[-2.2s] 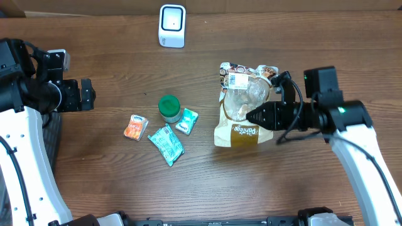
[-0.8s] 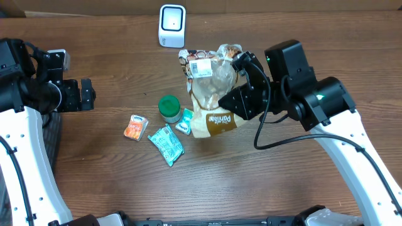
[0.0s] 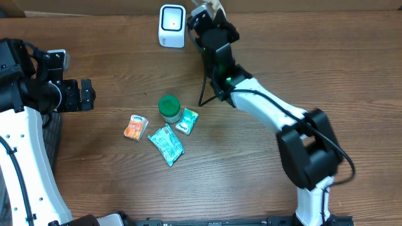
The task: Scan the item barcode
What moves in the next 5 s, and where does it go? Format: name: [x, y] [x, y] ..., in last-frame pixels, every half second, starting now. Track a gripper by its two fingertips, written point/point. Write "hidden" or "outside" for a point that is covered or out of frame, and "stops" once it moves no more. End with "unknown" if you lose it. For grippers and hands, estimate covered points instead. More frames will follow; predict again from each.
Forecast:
brown and cream snack pouch: [210, 7] [197, 15] [188, 24] [192, 19] [197, 13] [237, 43] [290, 76] [303, 92] [306, 103] [307, 108] [307, 108]
robot's right gripper: [214, 16]/[218, 14] [203, 36]/[204, 33] [202, 30]/[203, 27] [203, 30]/[205, 27] [206, 24]/[209, 21] [238, 62]/[243, 61] [297, 84]/[301, 86] [306, 105]/[308, 107] [298, 106]/[317, 124] [303, 99]/[327, 118] [243, 83]/[269, 92]

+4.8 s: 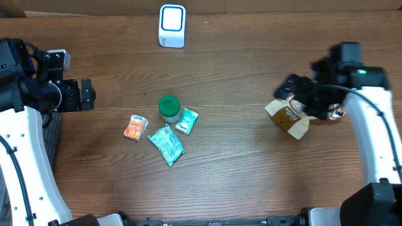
small teal tissue pack: [187, 121] [187, 121] [187, 121] [187, 122] [199, 129] [217, 132] [217, 132] [217, 132] [216, 132] [214, 127] [212, 120]
robot's right gripper: [272, 93]/[298, 106] [210, 95]/[226, 98] [194, 113]/[203, 116] [194, 120]/[198, 121] [208, 126]/[208, 126] [220, 131]/[233, 134] [227, 142]/[238, 143] [232, 150]/[240, 151] [228, 155]/[233, 156] [207, 137]/[211, 138] [201, 103]/[208, 104]

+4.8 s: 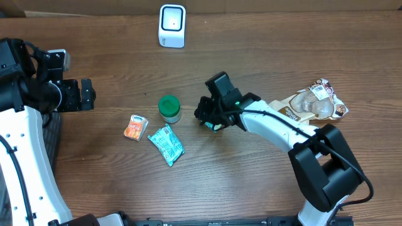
small teal tissue pack: [212, 120] [211, 120] [210, 121] [210, 123] [210, 123] [210, 122] [209, 121] [209, 117] [215, 103] [219, 93] [217, 98]
robot's right gripper: [198, 114]/[201, 115] [216, 104]/[226, 105] [217, 118]/[224, 119] [216, 125]/[221, 127] [216, 125]/[223, 126] [215, 131]/[222, 132] [215, 131]/[219, 132] [216, 131]/[216, 131] [217, 109]/[217, 109] [225, 108]/[225, 108] [223, 111]/[223, 111]

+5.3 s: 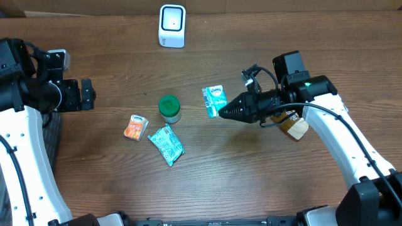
small teal tissue pack: [215, 101] [219, 78] [195, 19] hidden [178, 16] [180, 17] [223, 48] [265, 79] [269, 100] stops
robot's right gripper: [222, 115]/[222, 115] [225, 90]/[225, 90] [202, 28]/[202, 28] [190, 10]/[190, 10] [190, 19]/[190, 19] [193, 24]/[193, 24] [231, 54]/[232, 54] [276, 89]/[276, 89] [273, 108]/[281, 111] [266, 106]/[275, 108] [201, 127]/[215, 127]

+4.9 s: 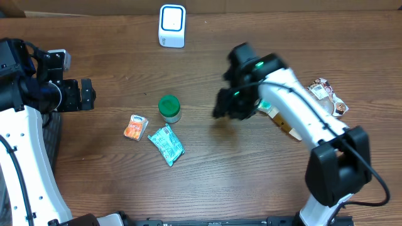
larger teal wipes packet: [166, 144] [166, 144] [166, 144] [167, 145] [181, 147] [187, 150] [188, 150] [188, 150] [188, 150] [188, 145] [195, 131]
robot's right gripper: [212, 119]/[225, 119] [181, 147]/[196, 147] [177, 148]/[190, 150] [177, 154]/[183, 155] [196, 154]/[196, 154] [201, 141]/[213, 131] [203, 137]/[224, 139] [194, 152]/[209, 154] [200, 154]/[202, 154] [200, 153]/[200, 153] [210, 128]/[211, 128]

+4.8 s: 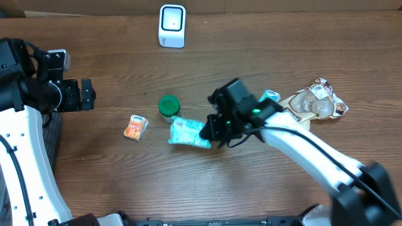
larger teal wipes packet: [190, 132] [203, 130] [208, 134] hidden hidden hidden [184, 5] [211, 20] [244, 39] [271, 63] [291, 93]
robot's right gripper: [204, 135]/[204, 135] [219, 134]/[219, 134] [224, 137]/[224, 137] [212, 81]/[212, 81] outside [190, 5]/[191, 5] [191, 6]/[191, 6] [194, 11]/[194, 11] [239, 26]/[239, 26] [292, 77]/[292, 77] [310, 104]/[311, 104]

